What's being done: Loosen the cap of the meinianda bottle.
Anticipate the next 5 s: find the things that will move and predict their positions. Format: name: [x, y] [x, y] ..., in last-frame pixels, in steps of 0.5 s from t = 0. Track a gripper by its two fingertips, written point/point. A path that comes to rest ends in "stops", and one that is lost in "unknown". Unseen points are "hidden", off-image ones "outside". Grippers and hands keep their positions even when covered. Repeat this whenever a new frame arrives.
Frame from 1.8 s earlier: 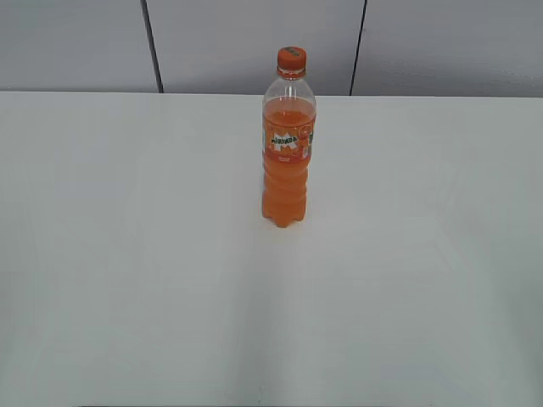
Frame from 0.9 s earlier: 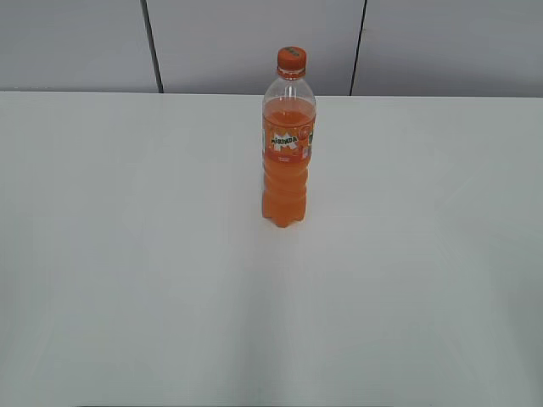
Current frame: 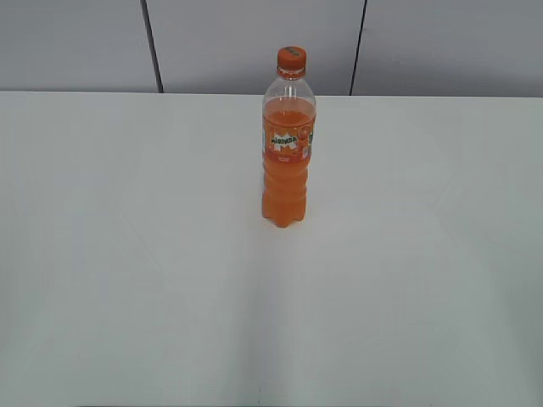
robot's left gripper: outside outside outside outside outside outside outside outside outside/[18, 30] [97, 68]/[118, 75] [156, 130]/[173, 148]

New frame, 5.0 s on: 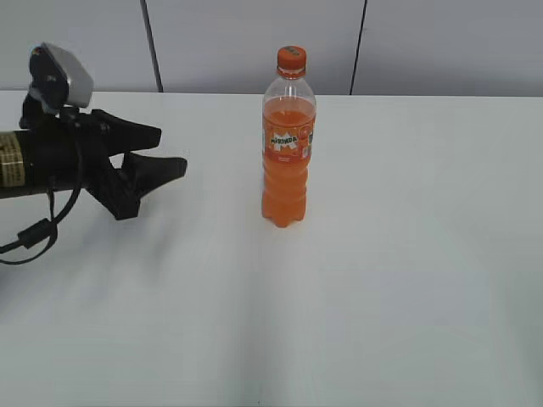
robot's left gripper: [156, 130]/[173, 148] [208, 152]/[228, 179] [253, 155]/[273, 181] [281, 155]/[301, 180] [285, 158]/[300, 175] stops
robot's right gripper: outside outside outside outside outside outside outside outside outside outside [516, 8]/outside

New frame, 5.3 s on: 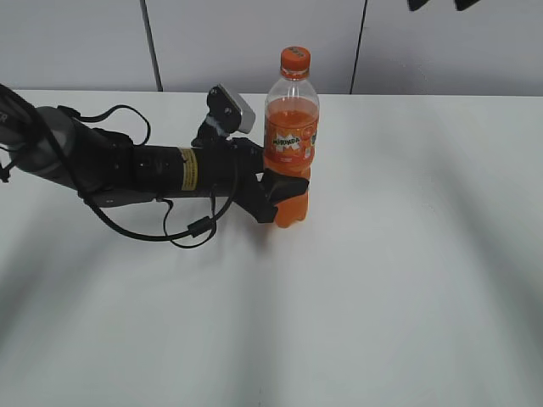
robot's right gripper: [431, 8]/[470, 5] [329, 9]/[368, 1] [291, 36]/[328, 23] [293, 48]/[326, 36] [285, 67]/[318, 55] [288, 66]/[315, 56] [292, 65]/[312, 57] [295, 68]/[309, 54] [300, 71]/[303, 52] [304, 72]/[299, 51] [301, 72]/[286, 53]

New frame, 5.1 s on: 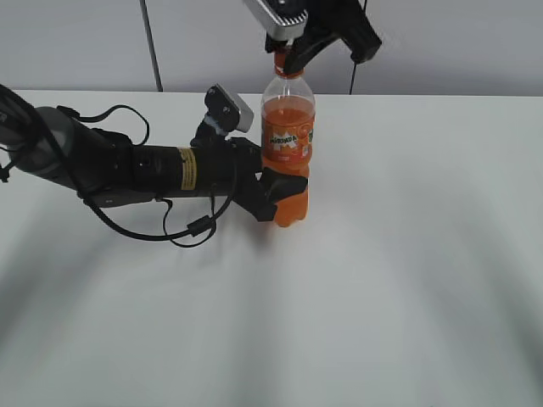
robot's right gripper: [299, 71]/[284, 54] [303, 68]/[287, 51] [277, 36]/outside [303, 26]/[347, 12] [289, 52]/[331, 42] [281, 66]/[318, 59] [289, 67]/[311, 60] [291, 72]/[304, 57] [305, 72]/[308, 52] [305, 74]/[300, 53] [309, 74]/[293, 55]

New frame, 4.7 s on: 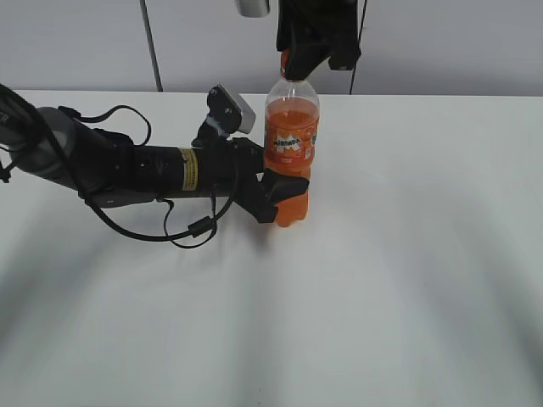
orange bottle cap: [295, 58] [295, 58] [294, 57] [297, 53] [307, 30] [316, 1] hidden hidden hidden [487, 85] [462, 158]
robot's right gripper: [307, 74]/[298, 53] [311, 73]/[291, 56] [313, 70]/[289, 59] [317, 64]/[292, 59] [326, 41]/[299, 36] outside outside outside outside [483, 73]/[507, 71] [456, 161]/[478, 160]

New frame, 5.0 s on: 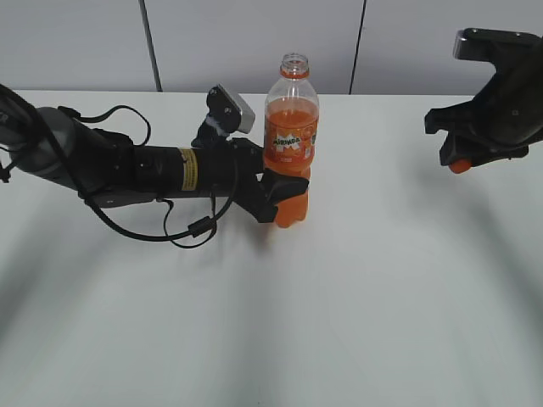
orange bottle cap: [461, 164] [440, 187] [438, 195] [436, 203] [434, 211] stops
robot's left gripper: [286, 158]/[300, 173] [286, 158]/[300, 173] [286, 158]/[300, 173] [286, 158]/[300, 172] [286, 158]/[300, 172] [286, 158]/[300, 172] [286, 158]/[300, 173] [279, 158]/[301, 182] [254, 152]/[271, 180] [181, 113]/[211, 134] [33, 123]/[69, 141]
robot's right gripper: [454, 163]/[476, 162] [435, 186]/[455, 185] [425, 208]/[444, 207] [419, 208]/[449, 206] [422, 195]/[455, 193] [470, 198]/[510, 193] [506, 187]/outside [508, 185]/outside [515, 174]/outside [522, 156]/outside [518, 152]/outside

